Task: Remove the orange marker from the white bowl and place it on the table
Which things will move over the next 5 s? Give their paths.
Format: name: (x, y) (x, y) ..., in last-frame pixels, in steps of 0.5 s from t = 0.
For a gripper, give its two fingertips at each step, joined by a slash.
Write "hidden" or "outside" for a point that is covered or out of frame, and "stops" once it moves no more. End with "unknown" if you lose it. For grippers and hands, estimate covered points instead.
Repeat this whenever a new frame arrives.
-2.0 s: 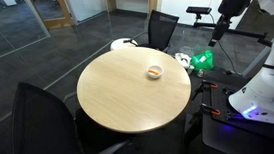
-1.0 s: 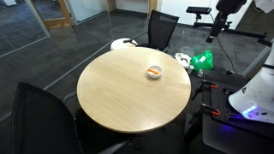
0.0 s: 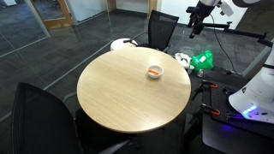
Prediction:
gripper: (188, 27)/(190, 37) (186, 29)/(188, 39) (176, 35)/(179, 45) (170, 49)/(174, 58) (167, 54)/(171, 62) (163, 58)/(167, 66) (159, 62)/(162, 69) (158, 63)/(162, 71) (157, 64)/(161, 71) (155, 65)/(158, 72) (154, 67)/(156, 73)

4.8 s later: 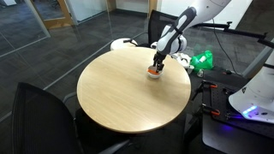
orange marker: (153, 72) (153, 72) (153, 72) (153, 72) (152, 68) (150, 65) (147, 70) (143, 76) (140, 82) (139, 89) (139, 89)
gripper: (154, 66)/(157, 72) (153, 68)/(155, 74) (152, 72)/(153, 74) (152, 72)/(152, 73) (150, 69)/(151, 70) (149, 64)/(149, 66) (148, 66)/(148, 68) (142, 74)/(142, 76) (139, 82)/(139, 84) (138, 84)/(137, 89) (138, 80)/(136, 89)

